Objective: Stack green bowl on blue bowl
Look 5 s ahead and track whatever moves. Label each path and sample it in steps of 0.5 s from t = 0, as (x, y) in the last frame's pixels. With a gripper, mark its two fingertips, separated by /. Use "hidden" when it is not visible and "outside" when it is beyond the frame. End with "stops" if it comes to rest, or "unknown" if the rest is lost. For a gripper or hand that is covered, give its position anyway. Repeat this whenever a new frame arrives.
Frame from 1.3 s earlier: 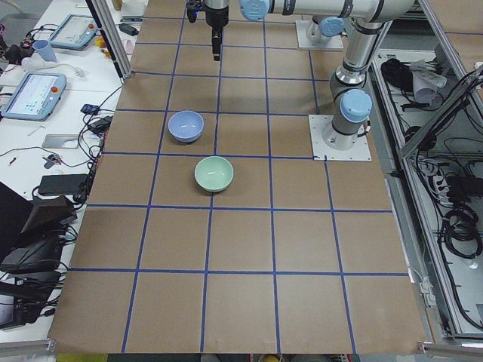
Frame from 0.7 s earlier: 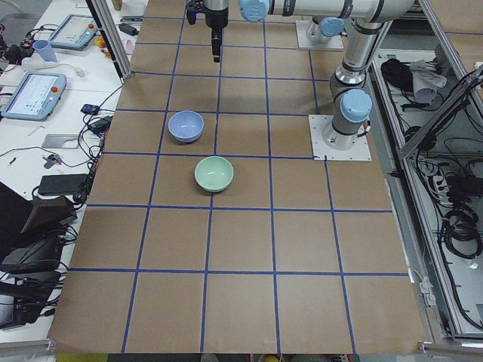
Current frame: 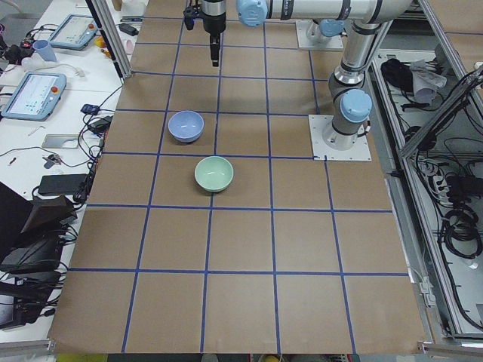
black two-finger gripper: (215, 66)/(215, 60) (215, 72)/(215, 65) (215, 77)/(215, 70) (214, 82)/(214, 75) (217, 113)/(216, 104) (220, 146)/(218, 136) (221, 173)/(219, 161) (220, 188)/(218, 175) (219, 202)/(218, 188) (219, 205)/(218, 190) (220, 201)/(219, 190)

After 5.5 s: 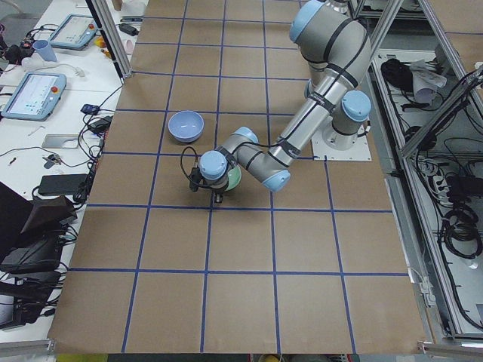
green bowl: (222, 174) (221, 173) (215, 164) (204, 147) (192, 126) (190, 122) (188, 119) (186, 116) (185, 118) (185, 122) (185, 124)
black two-finger gripper: (220, 195)/(220, 191) (218, 194)/(218, 190) (212, 186)/(212, 181) (201, 168)/(201, 164) (189, 146)/(189, 142) (187, 143)/(187, 138) (186, 139)/(186, 134) (184, 135)/(184, 131) (187, 119)/(186, 114) (189, 103)/(189, 96) (193, 87)/(192, 79)

